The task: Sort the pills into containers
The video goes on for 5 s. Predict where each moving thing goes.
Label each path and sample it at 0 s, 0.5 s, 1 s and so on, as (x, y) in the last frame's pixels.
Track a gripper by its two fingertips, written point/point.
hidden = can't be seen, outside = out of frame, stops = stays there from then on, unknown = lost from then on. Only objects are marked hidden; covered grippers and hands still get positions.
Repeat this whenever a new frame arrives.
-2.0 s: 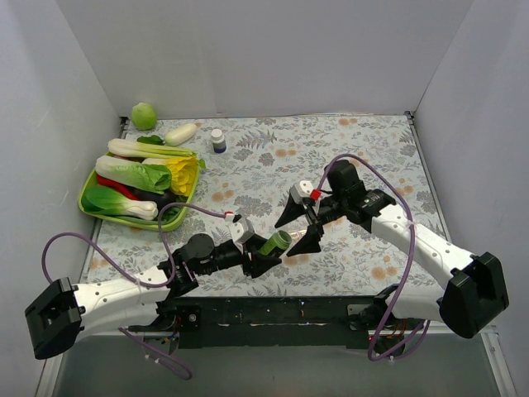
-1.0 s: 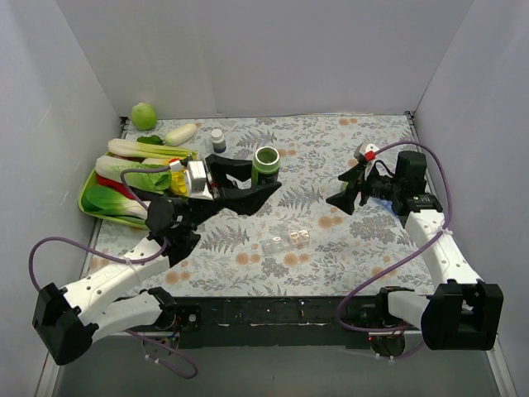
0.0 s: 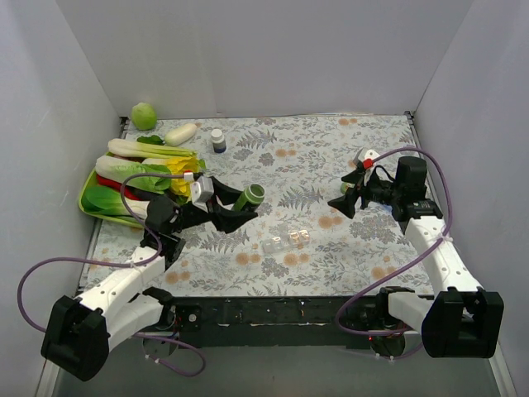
green pill bottle: (247, 201) (255, 224) (263, 243) (267, 242) (270, 242) (272, 242) stops
robot's left gripper: (253, 196)/(258, 212) (258, 235)/(261, 249) (261, 243)/(264, 255) (262, 243)/(267, 254) (264, 245)/(269, 255) (266, 245)/(271, 255) (267, 240)/(273, 251) stops
robot's right gripper: (328, 201)/(342, 179) (328, 214)/(340, 191) (329, 217)/(340, 195) stops

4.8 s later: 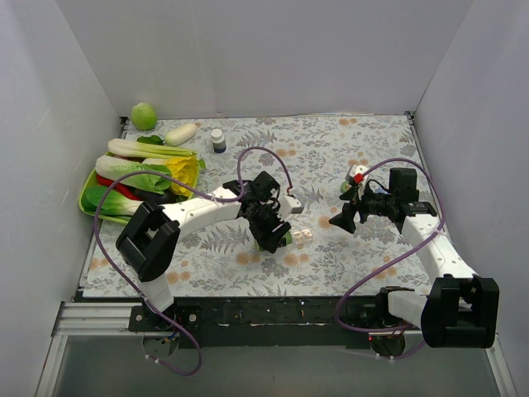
green pill bottle: (274, 241) (274, 241) (274, 241) (274, 241) (274, 240) (274, 240) (274, 240) (274, 241) (273, 243) (270, 244) (259, 239)
robot's right gripper: (329, 219)/(340, 197) (329, 219)/(340, 197) (330, 219)/(341, 197) (330, 220)/(340, 198) (330, 220)/(341, 198) (330, 221)/(341, 199) (330, 221)/(341, 199) (330, 221)/(341, 199) (330, 221)/(341, 199) (331, 220)/(343, 199) (337, 205)/(346, 179)

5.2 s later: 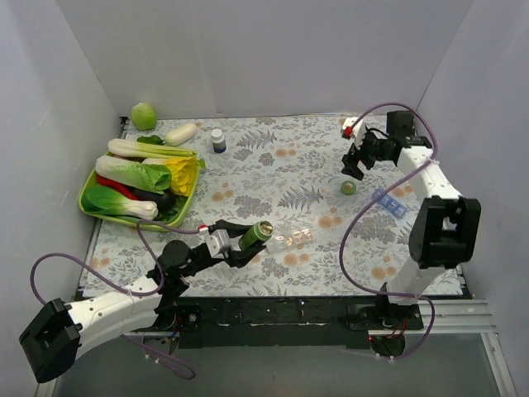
green pill bottle: (255, 237) (250, 236) (252, 241) (253, 244) (254, 247) (265, 252) (271, 253) (275, 252) (275, 252) (273, 250) (268, 243)
green bottle cap: (348, 188) (348, 188) hidden hidden hidden (307, 223) (292, 237) (286, 243) (286, 245) (283, 243) (277, 234)
robot's left gripper: (259, 228)/(266, 244) (256, 225)/(263, 243) (258, 232)/(264, 249) (258, 237)/(263, 254) (259, 241)/(264, 257) (268, 249)/(272, 264) (275, 252)/(278, 267) (277, 254)/(281, 268) (277, 251)/(280, 266) (275, 250)/(279, 264) (268, 243)/(275, 256)
robot's right gripper: (342, 172)/(352, 149) (342, 184)/(352, 167) (345, 198)/(356, 182) (342, 196)/(350, 185) (339, 203)/(345, 193) (306, 233)/(303, 216) (294, 246)/(287, 229) (288, 254)/(279, 238) (288, 256)/(279, 240) (285, 254)/(277, 238) (272, 243)/(275, 233)

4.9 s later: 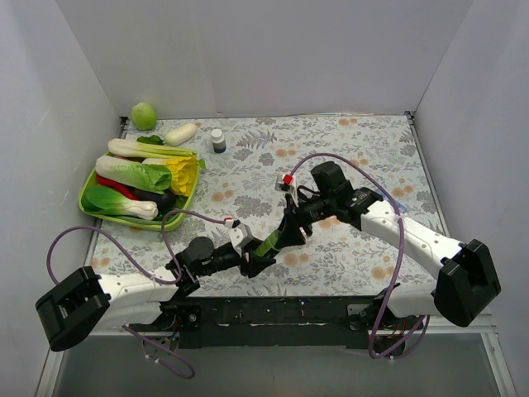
green pill bottle: (269, 245) (266, 238) (267, 245) (271, 254) (269, 253) (264, 242) (264, 236) (266, 242) (269, 250) (265, 245) (259, 233)
green bottle cap: (278, 237) (274, 229) (275, 238) (280, 247) (276, 245) (270, 234) (269, 228) (272, 235) (275, 242) (270, 237) (264, 225)
robot's left gripper: (269, 244)/(276, 257) (268, 233)/(275, 248) (270, 247)/(275, 263) (273, 254)/(276, 269) (272, 253)/(276, 268) (261, 242)/(269, 254) (263, 235)/(271, 249) (267, 241)/(273, 256) (271, 246)/(276, 261) (270, 247)/(275, 262) (257, 235)/(267, 246)
robot's right gripper: (274, 245)/(276, 234) (277, 243)/(277, 223) (297, 255)/(280, 225) (287, 264)/(270, 241) (280, 258)/(270, 242) (264, 243)/(264, 231) (285, 251)/(271, 222) (295, 256)/(276, 227) (284, 256)/(267, 234) (277, 253)/(266, 237) (259, 236)/(261, 224)

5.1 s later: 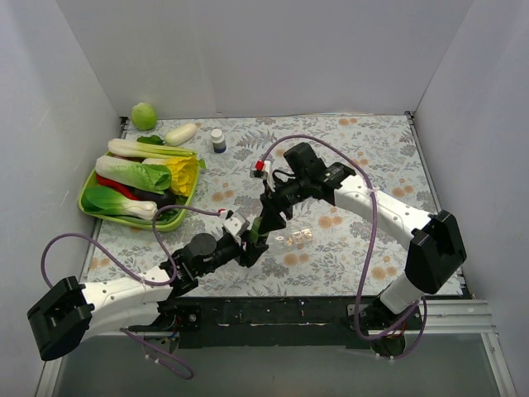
green pill bottle: (258, 229) (260, 241) (271, 257) (271, 257) (263, 241) (263, 245) (268, 256) (270, 260) (268, 244) (269, 236) (271, 246)
green bottle cap: (263, 221) (264, 234) (277, 250) (277, 251) (269, 235) (268, 239) (272, 250) (276, 254) (274, 236) (276, 229) (280, 239)
robot's left gripper: (257, 232)/(267, 243) (263, 241)/(269, 256) (274, 258)/(276, 274) (274, 259)/(276, 274) (263, 244)/(271, 256) (262, 236)/(271, 248) (273, 261)/(275, 276) (275, 266)/(276, 281) (266, 241)/(274, 254) (270, 231)/(277, 244) (274, 246)/(278, 262)
robot's right gripper: (258, 232)/(260, 220) (287, 234)/(276, 207) (286, 268)/(265, 246) (281, 264)/(268, 248) (266, 248)/(263, 234) (270, 238)/(266, 216) (291, 268)/(268, 243) (281, 268)/(268, 255) (274, 242)/(273, 230) (283, 232)/(277, 208) (289, 259)/(269, 231)

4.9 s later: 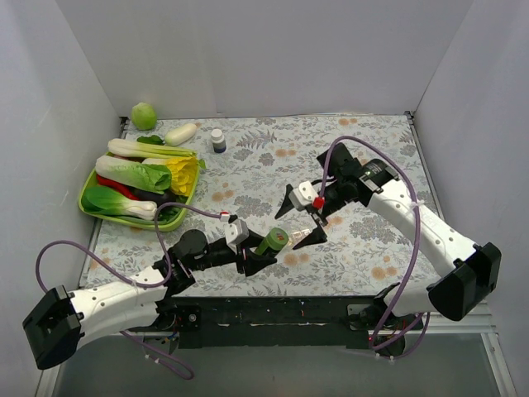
green pill bottle: (270, 244) (274, 250) (275, 251) (276, 251) (275, 248) (269, 240) (264, 233) (268, 248) (271, 252) (270, 252) (274, 232)
green bottle cap: (279, 237) (283, 243) (284, 244) (284, 244) (283, 241) (277, 231) (270, 225) (275, 241) (278, 245) (277, 245) (282, 225)
robot's left gripper: (272, 243)/(277, 258) (276, 249)/(280, 264) (277, 251)/(280, 266) (278, 251)/(280, 267) (277, 251)/(280, 266) (270, 238)/(277, 251) (264, 227)/(274, 239) (268, 249)/(273, 264) (273, 252)/(277, 267) (272, 251)/(277, 265) (270, 227)/(279, 239)
robot's right gripper: (291, 248)/(275, 219) (288, 262)/(268, 236) (288, 261)/(269, 235) (289, 260)/(270, 234) (288, 257)/(274, 237) (276, 244)/(273, 229) (272, 236)/(271, 215) (289, 252)/(273, 224) (282, 262)/(268, 242) (277, 256)/(268, 240) (271, 224)/(274, 213)

